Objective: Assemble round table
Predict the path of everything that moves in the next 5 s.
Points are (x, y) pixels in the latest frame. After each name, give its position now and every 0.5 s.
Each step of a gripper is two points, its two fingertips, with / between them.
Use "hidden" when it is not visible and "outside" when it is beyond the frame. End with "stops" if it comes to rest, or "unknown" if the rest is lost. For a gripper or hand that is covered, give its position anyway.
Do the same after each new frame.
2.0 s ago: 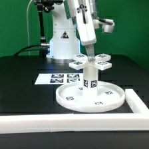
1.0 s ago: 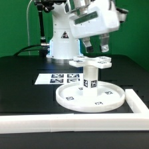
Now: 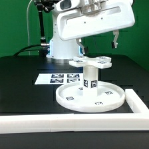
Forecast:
gripper: (88, 53)/(112, 48) (89, 54)/(110, 49) (90, 54)/(102, 49) (92, 54)/(97, 50) (92, 60)/(96, 55) (91, 63)/(94, 58) (90, 65)/(93, 59) (90, 64)/(92, 60) (88, 64)/(94, 60) (85, 64)/(98, 61) (84, 64)/(99, 62)

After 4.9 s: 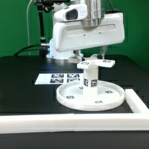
gripper: (84, 64)/(99, 61) (84, 63)/(99, 62) (85, 62)/(98, 63) (88, 62)/(96, 63) (92, 61)/(91, 64) (94, 59)/(92, 63) (95, 53)/(95, 56) (93, 52)/(107, 53) (90, 54)/(110, 52) (89, 54)/(111, 50) (89, 55)/(109, 50)

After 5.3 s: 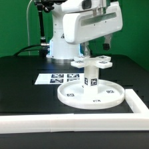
gripper: (91, 56)/(105, 50) (93, 57)/(100, 51) (95, 59)/(93, 53) (94, 61)/(92, 55) (91, 64)/(90, 57) (92, 64)/(91, 59) (91, 64)/(91, 59) (86, 63)/(95, 59) (85, 63)/(98, 60) (83, 62)/(99, 60) (84, 62)/(99, 61)

